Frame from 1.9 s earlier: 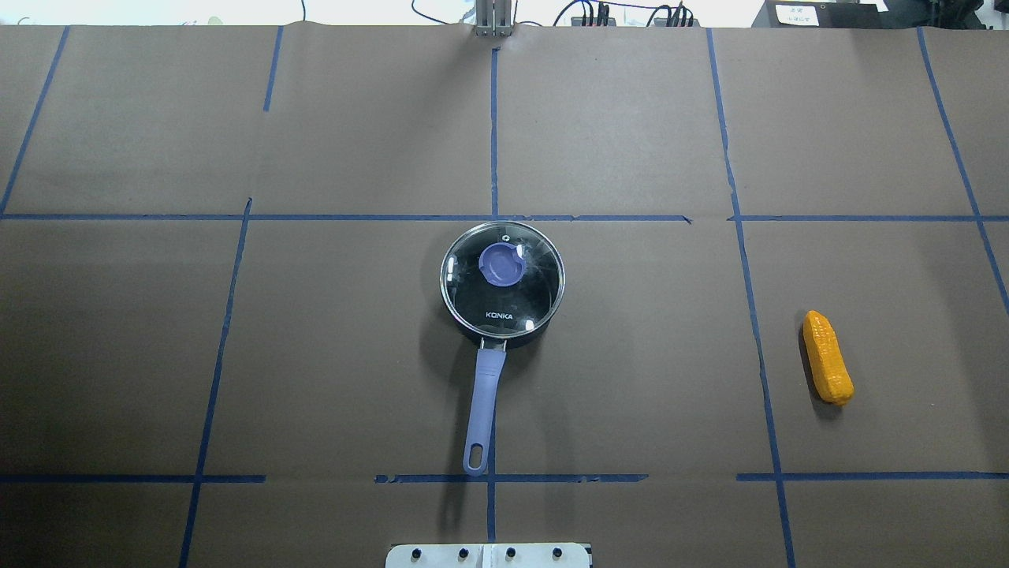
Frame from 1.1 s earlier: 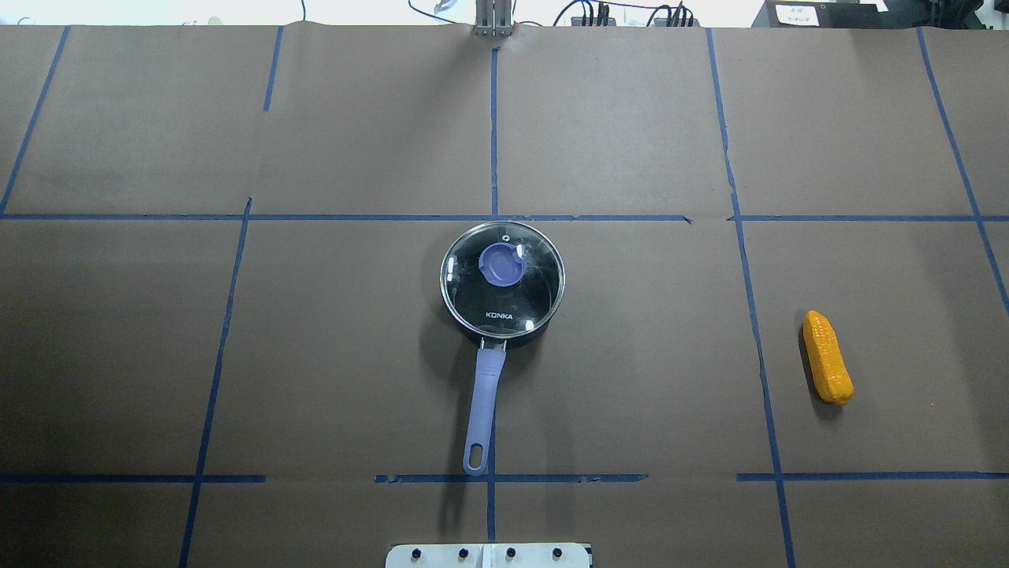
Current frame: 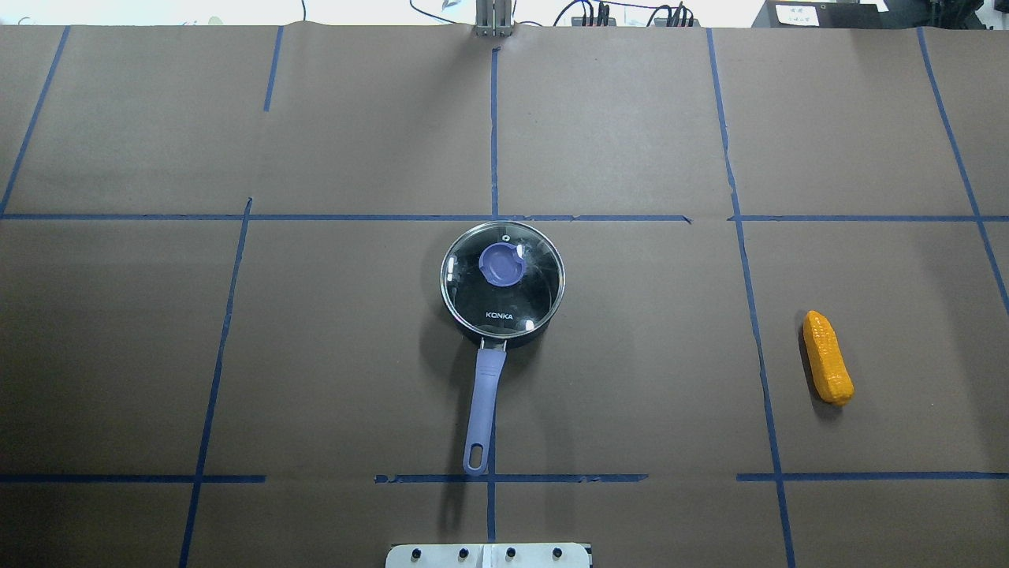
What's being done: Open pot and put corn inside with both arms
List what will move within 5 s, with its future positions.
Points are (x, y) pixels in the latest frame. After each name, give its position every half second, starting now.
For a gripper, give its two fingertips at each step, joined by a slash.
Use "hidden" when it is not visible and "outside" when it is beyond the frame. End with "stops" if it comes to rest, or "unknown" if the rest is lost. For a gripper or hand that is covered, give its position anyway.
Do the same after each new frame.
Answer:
glass lid with blue knob: (501, 279) (501, 279) (501, 279) (501, 279) (501, 279) (501, 279) (501, 279) (501, 279) (500, 280) (483, 273) (459, 261)
robot's left gripper: outside/(26, 240) (211, 285)/(289, 284) (376, 265)/(451, 259) (477, 272)/(547, 264) (482, 275)/(550, 267) (474, 276)/(540, 269) (473, 276)/(538, 269) (474, 277)/(535, 271) (480, 277)/(524, 272) (478, 273)/(523, 268) (473, 262)/(519, 256)

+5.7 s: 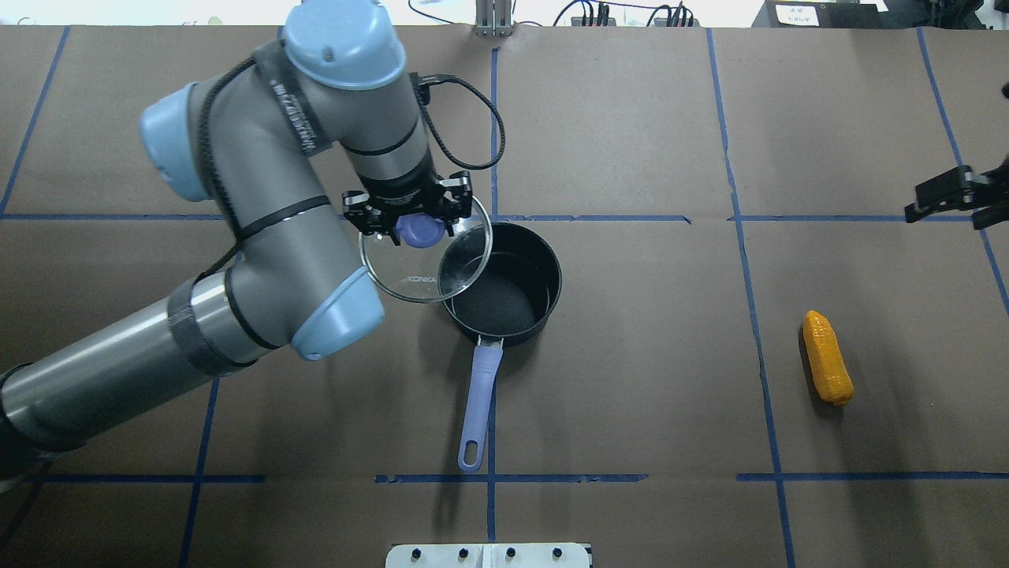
glass lid with blue knob: (426, 245) (389, 257) (353, 270) (345, 296) (345, 325) (342, 330) (340, 330) stops
robot's left gripper: (403, 241)/(450, 233) (341, 255)/(388, 246) (322, 268)/(369, 258) (326, 311)/(372, 303) (323, 329)/(367, 323) (319, 330)/(361, 324) (316, 330)/(358, 324) (314, 331)/(356, 325) (313, 331)/(355, 325) (309, 332)/(352, 326) (295, 325)/(356, 317)
robot's right gripper: (913, 214)/(977, 220) (833, 249)/(894, 257) (798, 275)/(858, 283) (790, 290)/(851, 296) (792, 291)/(853, 298) (794, 293)/(855, 299) (795, 295)/(856, 301) stops

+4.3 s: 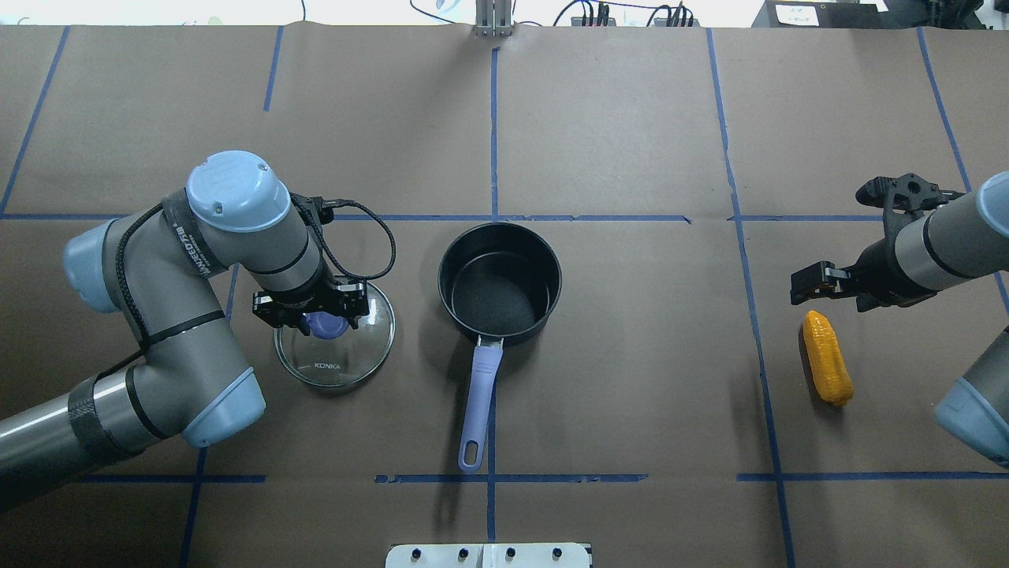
yellow corn cob: (826, 357) (826, 357) (826, 357) (826, 357) (826, 357) (826, 357) (825, 351) (799, 313) (721, 269) (599, 294) (518, 280)
robot's left gripper: (312, 331)/(354, 326) (296, 330)/(357, 321) (286, 312)/(349, 301) (264, 297)/(332, 285) (200, 263)/(274, 258) (108, 242)/(186, 243) outside/(37, 218) outside outside outside outside
robot's right gripper: (796, 296)/(857, 303) (797, 298)/(858, 304) (801, 314)/(863, 318) (803, 347)/(864, 350) (800, 361)/(859, 362) (806, 361)/(851, 363) (811, 359)/(835, 359) (794, 324)/(819, 326) (680, 273)/(708, 275) (583, 300)/(612, 301) (496, 281)/(522, 283)

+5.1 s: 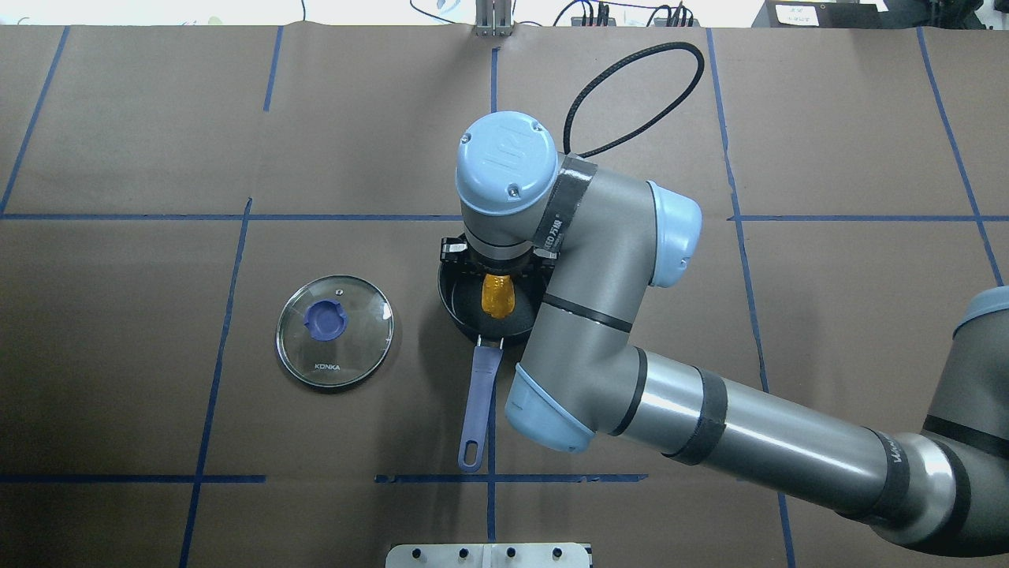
robot's right gripper: (488, 275)/(514, 276) (489, 271)/(515, 273) (479, 271)/(526, 274) (472, 261)/(536, 265) (589, 209)/(655, 212) (791, 173)/(855, 160) (962, 181)/outside outside outside outside outside

